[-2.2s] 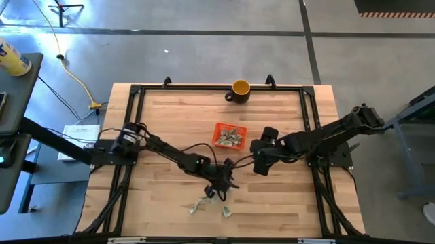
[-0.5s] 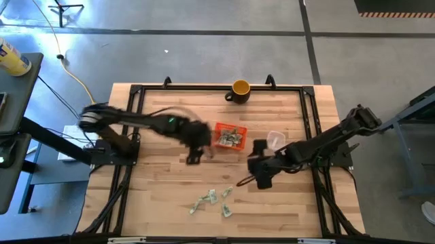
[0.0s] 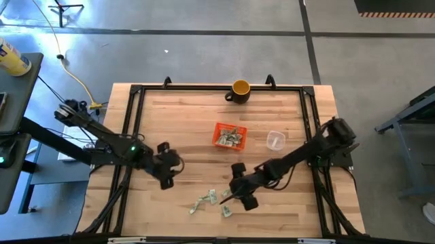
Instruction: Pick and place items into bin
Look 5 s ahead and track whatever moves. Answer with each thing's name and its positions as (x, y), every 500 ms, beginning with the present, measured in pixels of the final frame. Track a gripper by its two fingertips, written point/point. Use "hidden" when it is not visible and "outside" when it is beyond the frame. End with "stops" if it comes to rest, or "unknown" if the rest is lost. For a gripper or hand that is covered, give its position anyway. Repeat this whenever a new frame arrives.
crumpled green paper bill: (227, 192) (227, 192) (226, 187) hidden (227, 135) (227, 134) (228, 134) (228, 134) hidden hidden (228, 134)
twisted green paper bill: (208, 199) (208, 199) (208, 199) (208, 199) (208, 199) (208, 199) (208, 199) (212, 192) (232, 140) stops
robot's left gripper: (180, 163)/(181, 172) (178, 163)/(179, 173) (179, 160)/(181, 169) (187, 167)/(188, 176) (203, 180)/(202, 189) (208, 190)/(204, 199) (217, 192)/(212, 200) (215, 186)/(214, 188) (230, 137)/(230, 139) (224, 130)/(224, 137) (195, 163)/(195, 171)
robot's right gripper: (234, 198)/(230, 184) (231, 194)/(228, 183) (231, 191)/(231, 191) (233, 144)/(233, 144) (234, 145)/(236, 135) (241, 162)/(242, 149) (244, 168)/(246, 155) (247, 167)/(249, 154) (256, 142)/(261, 130) (258, 158)/(261, 145) (235, 198)/(236, 186)

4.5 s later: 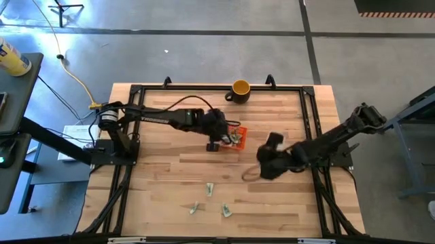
crumpled green paper bill: (226, 211) (226, 211) (226, 211) hidden hidden (226, 138) stops
robot's left gripper: (224, 130)/(224, 137) (195, 163)/(195, 171) (183, 173)/(183, 181) (182, 172)/(182, 180) (184, 171)/(184, 179) (190, 166)/(192, 174) (195, 158)/(197, 165) (206, 178)/(203, 186) (214, 186)/(206, 193) (212, 186)/(208, 190) (219, 163)/(219, 164)
robot's right gripper: (258, 158)/(261, 145) (235, 198)/(236, 186) (222, 212)/(227, 200) (227, 206)/(230, 201) (236, 167)/(236, 167) (240, 132)/(240, 132) (234, 132)/(235, 130) (238, 153)/(238, 141) (252, 169)/(255, 154) (254, 171)/(258, 157) (265, 161)/(270, 148)

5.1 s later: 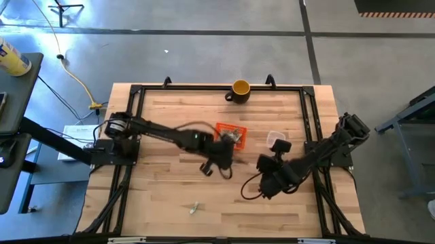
narrow folded green paper bill: (194, 208) (194, 208) (194, 208) (194, 208) (194, 208) (194, 208) (194, 208) hidden hidden hidden (233, 137)
robot's left gripper: (226, 158)/(226, 159) (233, 127)/(233, 128) (231, 130)/(231, 136) (216, 140)/(214, 152) (201, 172)/(199, 184) (189, 194)/(190, 206) (194, 204)/(198, 216) (191, 201)/(195, 210) (209, 184)/(210, 187) (232, 138)/(232, 140) (230, 130)/(231, 137)
robot's right gripper: (265, 161)/(270, 148) (278, 173)/(284, 161) (279, 165)/(285, 154) (263, 164)/(268, 153) (243, 175)/(246, 163) (239, 189)/(242, 177) (253, 188)/(255, 176) (256, 193)/(258, 180) (268, 189)/(272, 176) (272, 181)/(278, 169) (269, 170)/(277, 159)

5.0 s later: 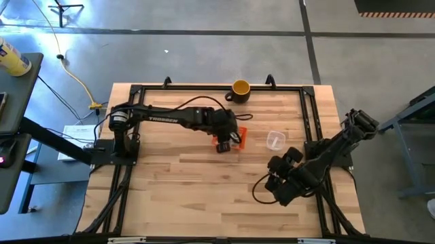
robot's left gripper: (230, 131)/(231, 137) (224, 141)/(228, 152) (241, 181)/(241, 194) (235, 150)/(233, 162) (208, 135)/(207, 147) (180, 126)/(179, 134) (172, 120)/(174, 126) (174, 131)/(175, 138) (171, 135)/(173, 143) (171, 140)/(170, 149) (171, 142)/(169, 152)
robot's right gripper: (269, 170)/(277, 159) (273, 176)/(278, 164) (254, 197)/(256, 183) (259, 185)/(253, 173) (266, 143)/(267, 134) (271, 132)/(271, 124) (281, 142)/(278, 131) (275, 139)/(273, 129) stops

